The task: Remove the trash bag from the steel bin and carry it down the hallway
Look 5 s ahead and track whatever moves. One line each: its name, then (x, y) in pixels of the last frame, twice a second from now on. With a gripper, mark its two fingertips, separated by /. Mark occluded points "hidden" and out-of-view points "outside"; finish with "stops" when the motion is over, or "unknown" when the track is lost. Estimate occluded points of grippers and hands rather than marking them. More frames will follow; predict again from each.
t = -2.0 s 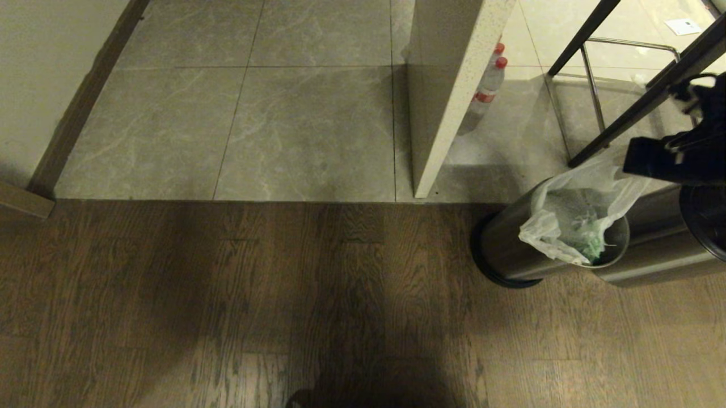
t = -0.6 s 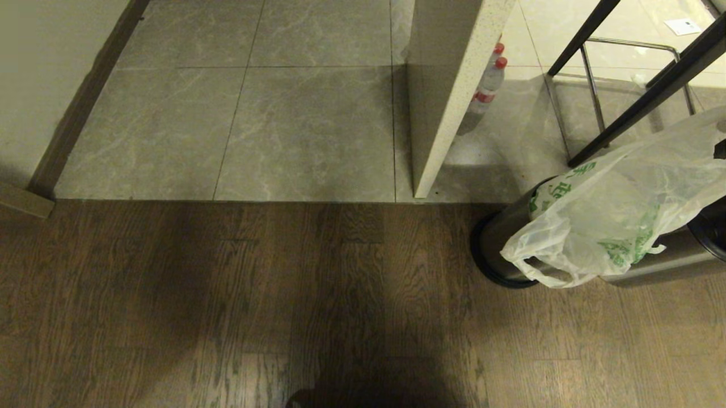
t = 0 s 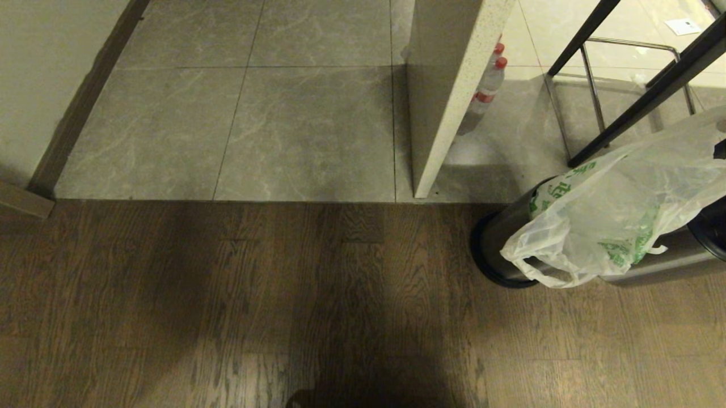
white plastic bag with green print: (616, 207) (620, 230) (629, 259) (640, 288) (642, 294) (642, 294) (640, 297) (626, 319) (622, 338) hidden (593, 369)
robot's right gripper: (720, 96)/(722, 96) (714, 145)/(716, 145) outside outside stops

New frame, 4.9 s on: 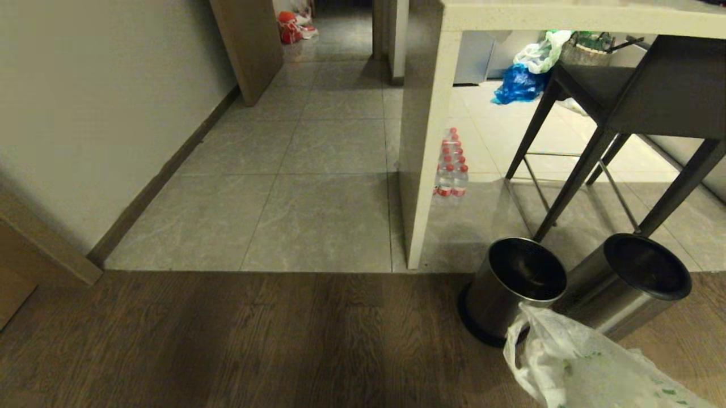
white plastic bag with green print: (593, 369) hidden (573, 389) (583, 396) (567, 398) (563, 397) (563, 396) (565, 393) stops

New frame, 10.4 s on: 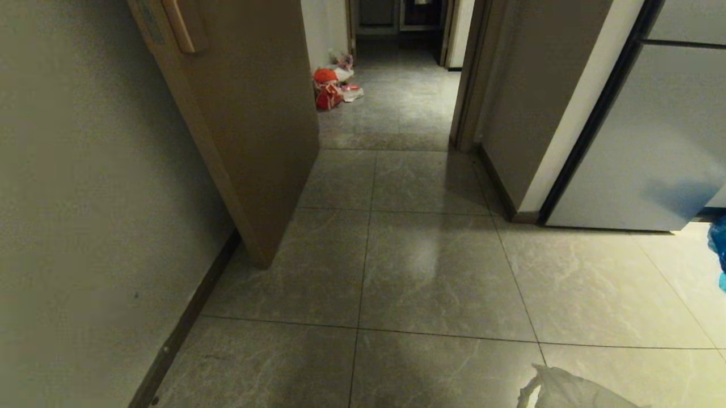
white plastic bag with green print: (569, 392) (570, 393) (571, 393) (570, 392) (569, 392) (569, 391) (566, 393) (576, 392) (586, 389) stops

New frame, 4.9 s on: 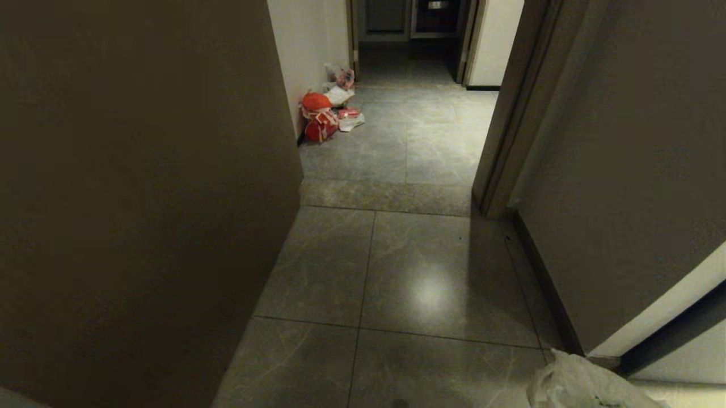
white plastic bag with green print: (586, 385) (573, 392) (572, 392) (572, 392) (568, 393) (572, 390) (570, 389) (565, 391) (574, 392) stops

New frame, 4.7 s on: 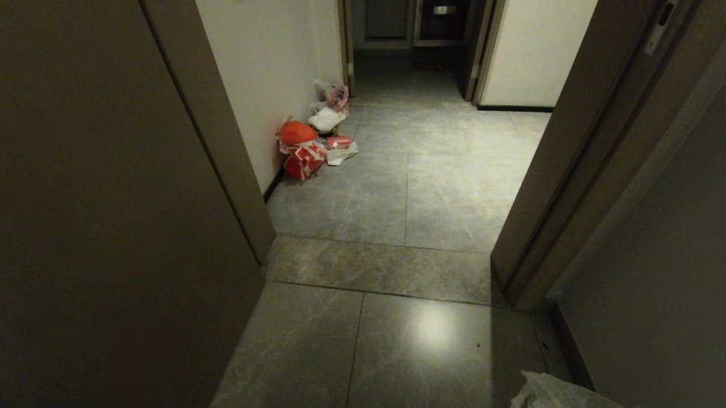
white plastic bag with green print: (561, 394) (575, 390) (585, 391) (591, 392) (560, 395) (580, 398) (575, 398) (572, 394) (573, 386) (561, 397) (572, 397)

